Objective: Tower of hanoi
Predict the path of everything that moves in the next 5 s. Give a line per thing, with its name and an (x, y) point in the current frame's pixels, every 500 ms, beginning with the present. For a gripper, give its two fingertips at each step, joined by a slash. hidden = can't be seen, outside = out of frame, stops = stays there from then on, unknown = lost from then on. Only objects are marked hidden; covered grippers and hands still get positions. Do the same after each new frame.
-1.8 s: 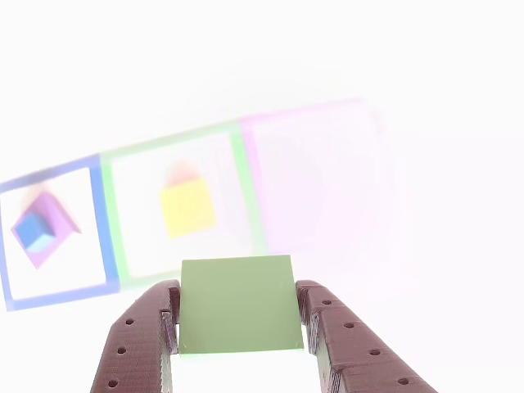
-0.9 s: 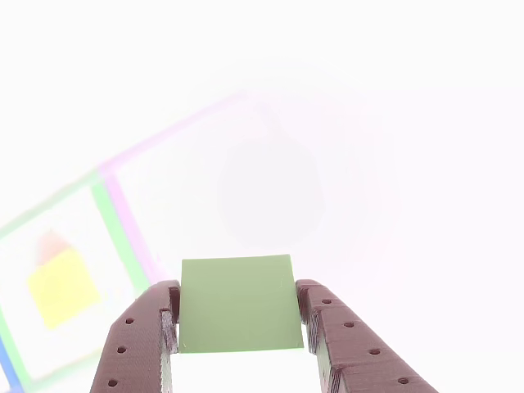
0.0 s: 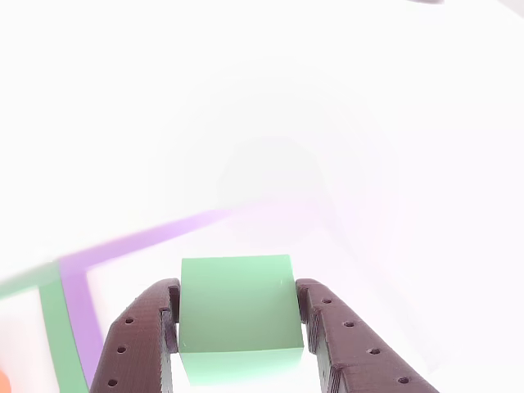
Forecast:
green cube: (241, 318) (241, 318) (271, 278) (305, 232) (340, 186) (437, 206) (495, 237) (522, 329) hidden hidden hidden
blue cube: hidden hidden hidden hidden (2, 247) (112, 172) (188, 133) (167, 230) (162, 299) (177, 314) (194, 321)
orange cube: (2, 388) hidden hidden hidden (171, 214) (291, 193) (367, 193) (410, 306) (453, 378) hidden hidden
robot gripper: (175, 282)/(300, 282) (175, 282)/(300, 282) (198, 283)/(300, 282) (224, 284)/(300, 283) (250, 286)/(300, 283) (256, 286)/(300, 283) (171, 284)/(300, 283) (51, 298)/(300, 282) (41, 299)/(300, 282) stops

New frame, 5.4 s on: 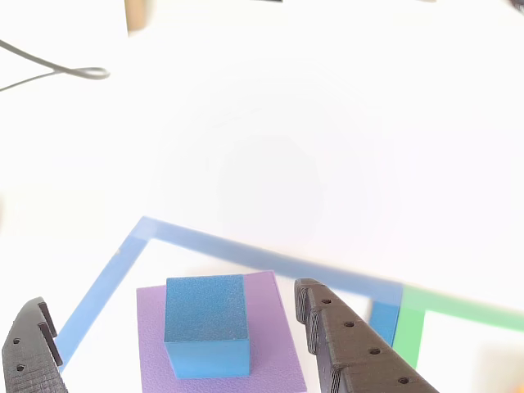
green cube: hidden hidden hidden hidden hidden hidden (423, 284) (318, 234) (251, 197) (259, 278) (267, 357)
blue cube: (207, 326) (228, 310) (238, 302) (241, 304) (250, 306) (256, 307) stops
orange cube: hidden hidden hidden hidden hidden hidden (281, 276) (184, 259) (105, 253) (62, 326) (20, 391)
robot gripper: (40, 300)/(300, 282) (59, 295)/(300, 282) (113, 288)/(300, 282) (177, 282)/(300, 282) (196, 282)/(301, 282) (208, 282)/(302, 282) stops

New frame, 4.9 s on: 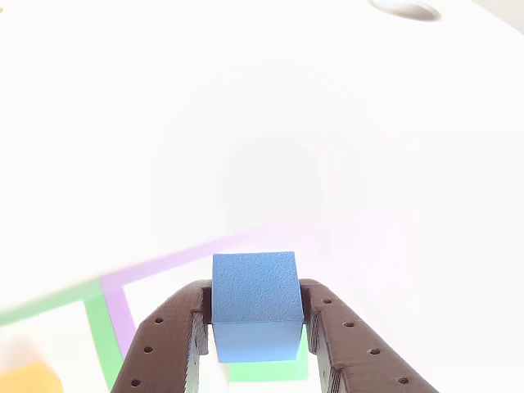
green cube: (267, 349) (253, 345) (251, 342) (244, 347) (239, 350) (233, 349) (254, 270) (369, 170) (401, 139) (439, 199) (477, 260)
blue cube: (256, 307) (256, 307) (256, 307) (256, 307) (253, 309) (242, 320) (261, 256) (381, 164) (417, 134) (455, 187) (494, 241)
orange cube: (25, 389) (6, 386) (2, 386) hidden hidden hidden (70, 334) (211, 186) (241, 140) (230, 211) (219, 281)
robot gripper: (208, 282)/(302, 282) (208, 282)/(302, 282) (208, 282)/(302, 282) (207, 282)/(302, 282) (176, 282)/(301, 282) (132, 284)/(300, 282) (81, 292)/(300, 283) (214, 283)/(300, 283) (202, 284)/(300, 283) (140, 290)/(300, 283) (78, 296)/(300, 282)

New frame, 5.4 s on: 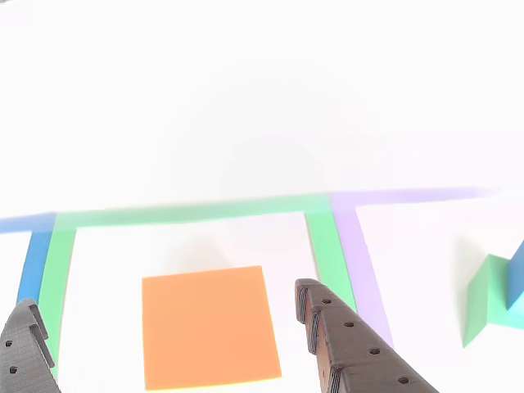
green cube: (504, 304) (514, 302) (517, 293) (519, 284) (521, 283) (502, 309) (470, 350) (488, 349) (505, 349) (522, 348) hidden
blue cube: (522, 280) (522, 284) hidden hidden hidden hidden (501, 341) hidden hidden hidden hidden
orange cube: (210, 333) (199, 340) (196, 334) (209, 325) (225, 321) stops
robot gripper: (32, 300)/(300, 282) (34, 300)/(300, 282) (51, 296)/(300, 282) (105, 287)/(300, 282) (140, 283)/(302, 282) stops

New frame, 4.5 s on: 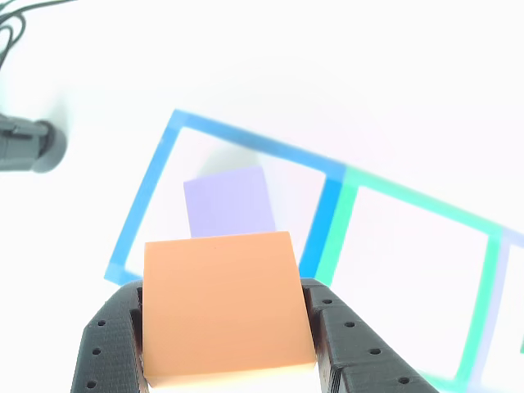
green cube: (522, 348) hidden hidden hidden hidden hidden hidden (497, 328) (441, 290) (349, 225) (256, 160)
blue cube: hidden hidden hidden hidden hidden hidden hidden (516, 328) (457, 287) (360, 219) (262, 151)
orange cube: (227, 321) (227, 321) (227, 321) (227, 321) (224, 322) (213, 322) (242, 348) (194, 291) hidden hidden hidden
robot gripper: (142, 282)/(304, 282) (142, 282)/(304, 282) (142, 282)/(304, 282) (142, 282)/(304, 282) (139, 283)/(303, 282) (118, 285)/(300, 282) (101, 288)/(300, 282) (173, 285)/(300, 282) (209, 283)/(300, 283) (188, 283)/(300, 283) (167, 282)/(300, 283)

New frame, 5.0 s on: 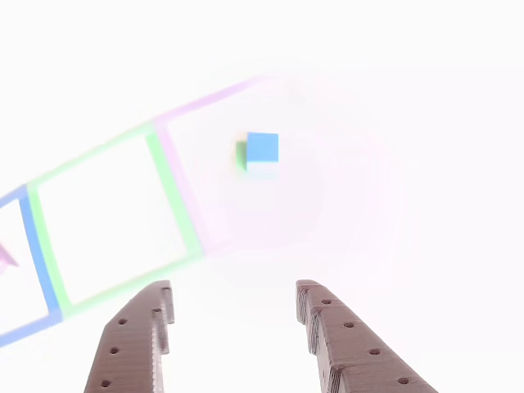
green cube: (256, 160) (246, 254) (232, 296) (195, 307) (184, 348) (213, 352) (235, 347) (247, 347) (265, 348) (312, 305) (346, 245)
blue cube: (262, 151) (254, 236) (241, 268) (201, 273) (188, 312) (220, 314) (246, 306) (254, 305) stops
robot gripper: (167, 282)/(300, 283) (94, 288)/(300, 282) (67, 292)/(300, 282) (60, 294)/(300, 282) (74, 291)/(300, 282) (99, 287)/(300, 282) (136, 283)/(300, 282) (176, 282)/(300, 282) (209, 282)/(301, 282) stops

